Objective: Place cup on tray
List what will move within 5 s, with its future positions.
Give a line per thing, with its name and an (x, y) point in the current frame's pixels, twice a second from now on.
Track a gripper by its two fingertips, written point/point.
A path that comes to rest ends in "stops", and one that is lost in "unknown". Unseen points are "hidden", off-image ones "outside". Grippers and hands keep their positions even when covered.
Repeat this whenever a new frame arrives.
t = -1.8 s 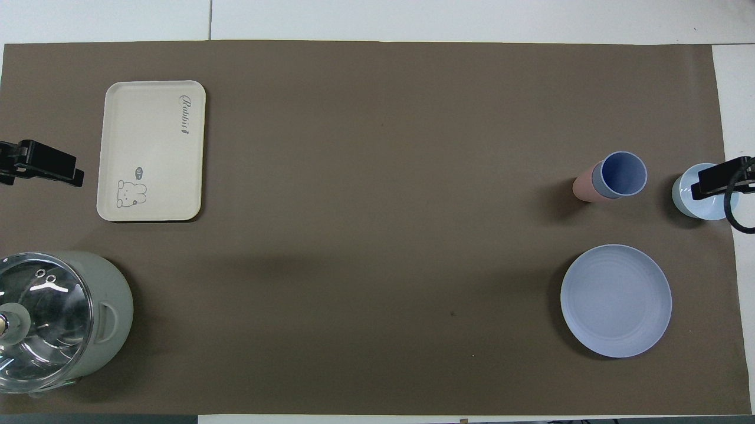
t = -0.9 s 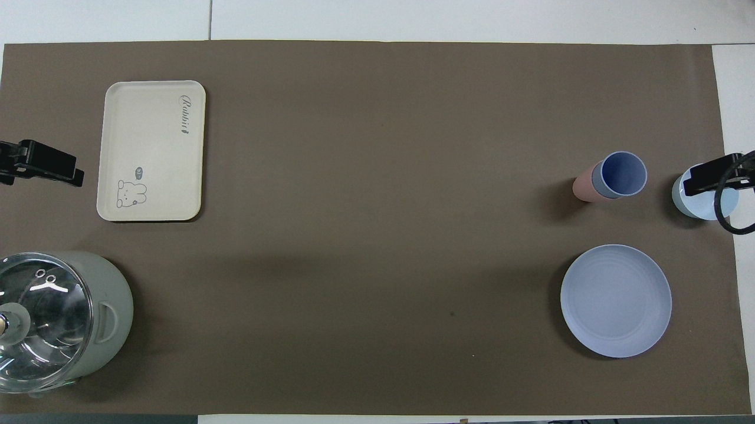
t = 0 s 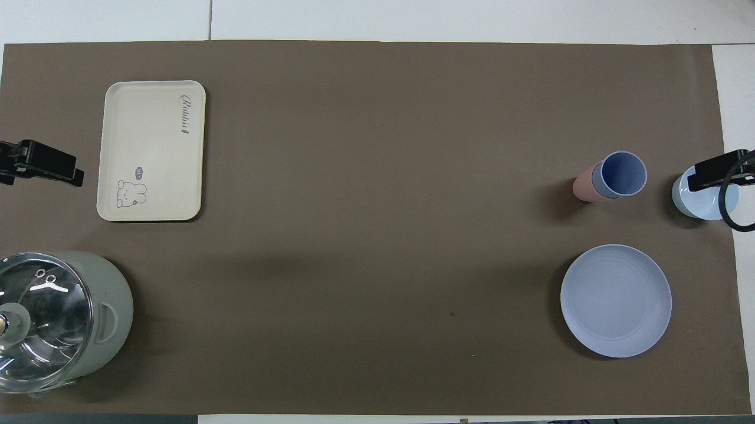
blue cup: (611, 178) (611, 178) (611, 178) (611, 178) (611, 178) (611, 178) (611, 178) (608, 182) (605, 185) (604, 170) (550, 157)
pink cup: (600, 181) (600, 181) (600, 181) (600, 181) (600, 181) (600, 181) (600, 182) (598, 185) (596, 186) (590, 174) (537, 164)
robot's right gripper: outside/(694, 183) outside/(698, 161) (736, 125)/(681, 112) (683, 114)/(640, 95) (657, 133)/(624, 104) (633, 167)/(604, 138) (622, 184)/(595, 152) (612, 198)/(585, 165) (598, 203)/(578, 175) (596, 191)/(582, 157) (539, 189)/(524, 152)

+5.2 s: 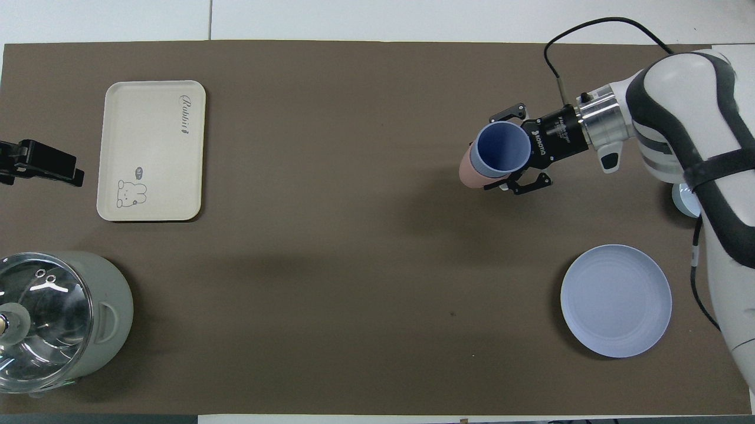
blue cup: (495, 153) (379, 160) (304, 181) (288, 184) (289, 183) (288, 183) (286, 180) (246, 163) (175, 141) (136, 137) (128, 146)
pink cup: (486, 163) (377, 173) (308, 188) (293, 190) (294, 188) (294, 188) (294, 188) (303, 183) (373, 175) (507, 175) (580, 186)
robot's left gripper: (74, 178)/(10, 177) (74, 178)/(10, 177) (106, 158)/(42, 172) (218, 136)/(169, 169) (275, 167)/(225, 197) (276, 185)/(244, 203) (262, 191)/(260, 193) (226, 179)/(224, 181) (108, 149)/(106, 151) (103, 133)/(101, 135) (107, 157)/(105, 158)
robot's right gripper: (478, 186)/(465, 148) (371, 196)/(367, 156) (296, 219)/(298, 177) (288, 216)/(292, 175) (287, 215)/(292, 173) (286, 215)/(291, 174) (287, 215)/(292, 174) (289, 215)/(295, 174) (360, 186)/(362, 146) (507, 190)/(499, 152) (585, 209)/(571, 175)

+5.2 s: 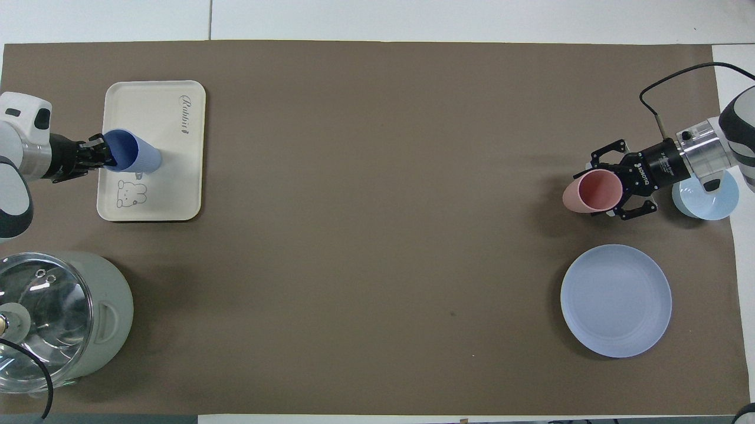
blue cup: (131, 152) (136, 149) (143, 146) stops
robot's left gripper: (111, 159)/(109, 160) (116, 157)/(115, 158) (122, 155)/(120, 156) (127, 145)/(98, 155) (95, 156)/(40, 159) (66, 181)/(0, 180) (74, 181)/(10, 180) (69, 182)/(5, 185) (68, 180)/(4, 186) (69, 181)/(5, 186) (64, 181)/outside
robot's right gripper: (590, 212)/(574, 179) (593, 213)/(573, 184) (593, 213)/(572, 184) (613, 202)/(588, 166) (663, 173)/(630, 144) (715, 156)/(671, 128) outside/(717, 145) outside/(738, 182) outside/(711, 192) outside/(693, 196) outside/(700, 195)

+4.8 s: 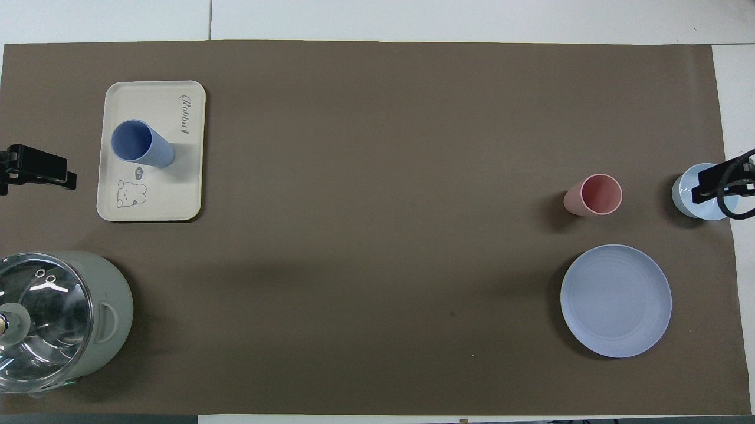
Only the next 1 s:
robot's right gripper: outside/(698, 195) outside/(701, 194) outside/(702, 180)

